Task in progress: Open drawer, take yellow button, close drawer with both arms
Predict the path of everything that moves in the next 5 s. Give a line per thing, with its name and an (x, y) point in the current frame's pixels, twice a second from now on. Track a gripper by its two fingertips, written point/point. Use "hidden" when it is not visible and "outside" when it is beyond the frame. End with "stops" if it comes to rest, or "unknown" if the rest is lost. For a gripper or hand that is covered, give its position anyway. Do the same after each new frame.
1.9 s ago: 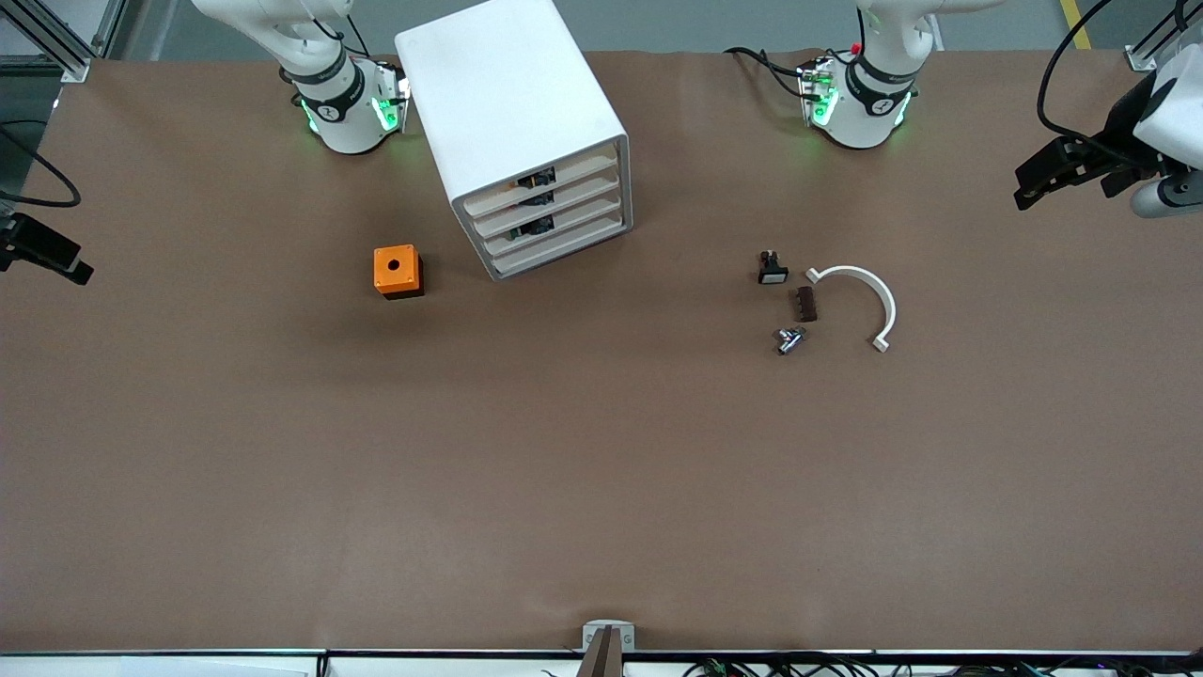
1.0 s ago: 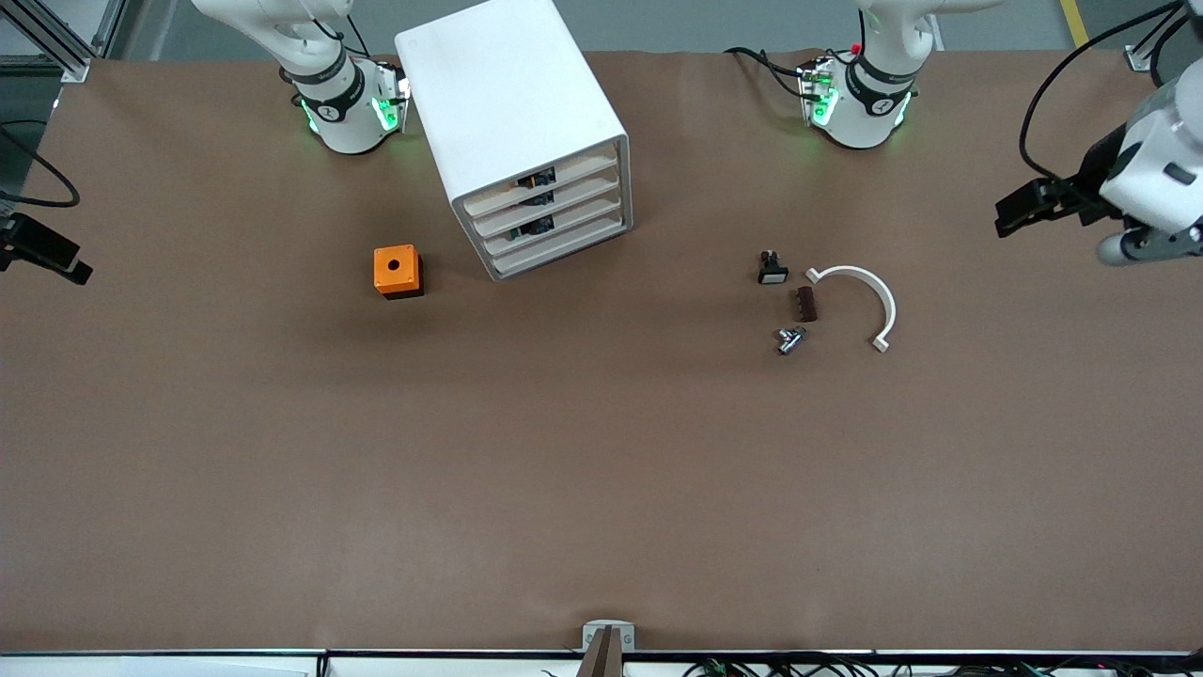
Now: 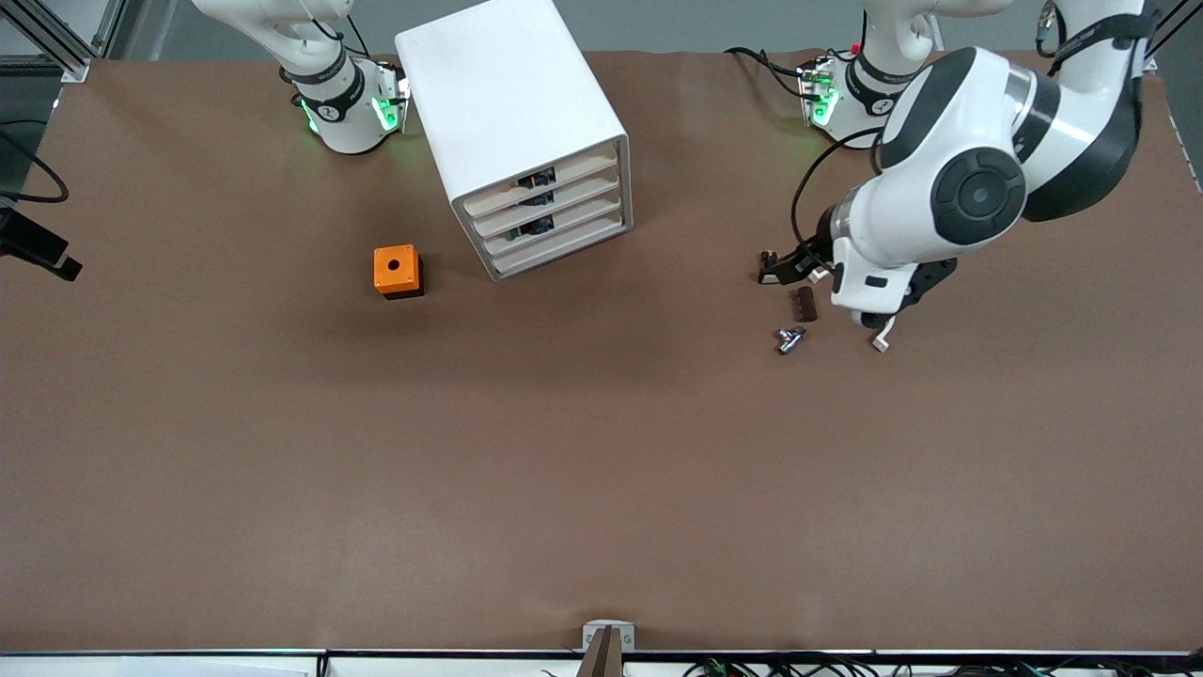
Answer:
white drawer: (526, 143) (526, 143) (526, 143) (526, 143) (526, 143) (527, 144) (535, 162) (558, 214) stops
yellow push button with dark body: (534, 179) (534, 179) (534, 179) (534, 179) (534, 179) (534, 180) (544, 199) (570, 255) stops
robot's left gripper: (782, 264)/(833, 224) (712, 260)/(737, 203) (665, 250)/(671, 196) (621, 223)/(616, 182) (596, 196)/(590, 163) (587, 182)/(582, 159) (590, 186)/(589, 180) (629, 262)/(628, 250) (642, 294)/(638, 251) (697, 336)/(694, 286) (775, 370)/(777, 317)
robot's right gripper: outside/(73, 273) outside/(71, 272) outside/(67, 271) outside/(66, 271) outside/(64, 271) outside/(66, 270) outside/(70, 265) outside/(70, 264) (27, 243)/(91, 268) (134, 233)/(183, 275) (255, 214)/(288, 267)

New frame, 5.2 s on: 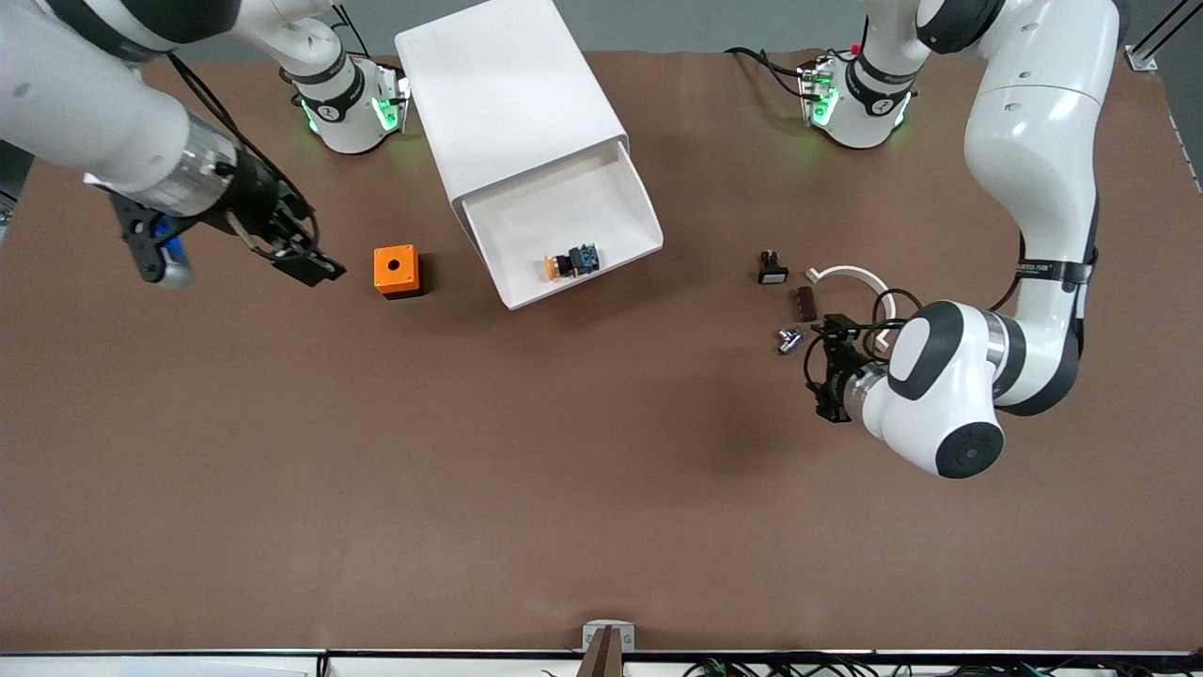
white drawer: (560, 220) (560, 220) (560, 220) (560, 220) (560, 220) (560, 220) (560, 220) (553, 205) (542, 180) (533, 160) (528, 147)
yellow push button with dark body: (571, 263) (571, 263) (571, 263) (571, 263) (561, 266) (534, 272) (507, 278) (429, 303) (316, 342) (238, 381) (208, 419)
robot's left gripper: (812, 382)/(816, 328) (822, 400)/(843, 348) (744, 409)/(783, 368) (688, 377)/(737, 349) (658, 358)/(708, 333) (641, 343)/(693, 317) (610, 329)/(662, 306) (569, 291)/(621, 269) (539, 250)/(589, 228) (522, 219)/(571, 199) (522, 220)/(570, 198)
robot's right gripper: (310, 215)/(340, 271) (450, 234)/(473, 291) (520, 225)/(541, 278) (558, 244)/(578, 294) (572, 249)/(586, 280) (575, 252)/(585, 273) (541, 252)/(553, 273) (431, 294)/(446, 313) (320, 332)/(339, 347) (212, 373)/(233, 382) (188, 411)/(209, 415)

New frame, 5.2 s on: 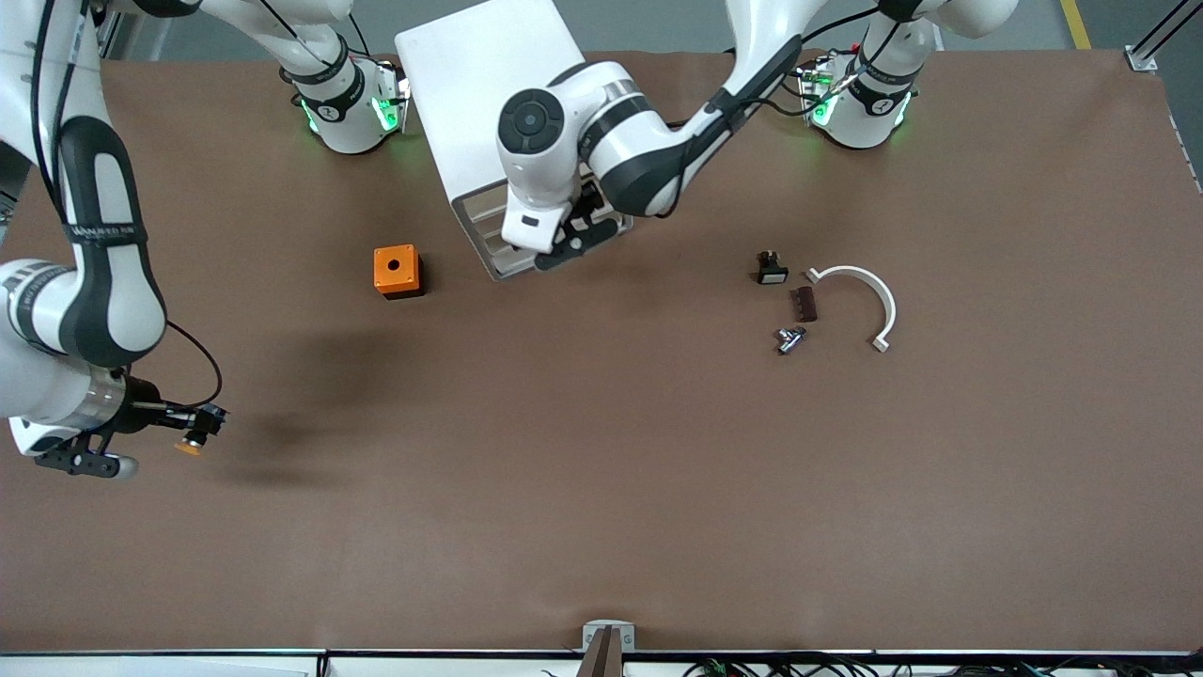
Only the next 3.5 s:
yellow push button with dark body: (199, 431) (222, 443) (233, 446) stops
robot's left gripper: (531, 241)/(579, 217) (641, 347)/(693, 315) (810, 340)/(868, 302) (957, 305)/(1031, 276) (1042, 253)/(1124, 236) (1051, 227)/(1135, 217) (1044, 220)/(1127, 210) (1022, 212)/(1104, 204)
robot's right gripper: (192, 422)/(212, 426) (213, 437)/(233, 439) (222, 441)/(242, 442) (217, 441)/(249, 443) (188, 446)/(238, 445) (129, 425)/(185, 421) (69, 385)/(134, 378) (19, 316)/(90, 310)

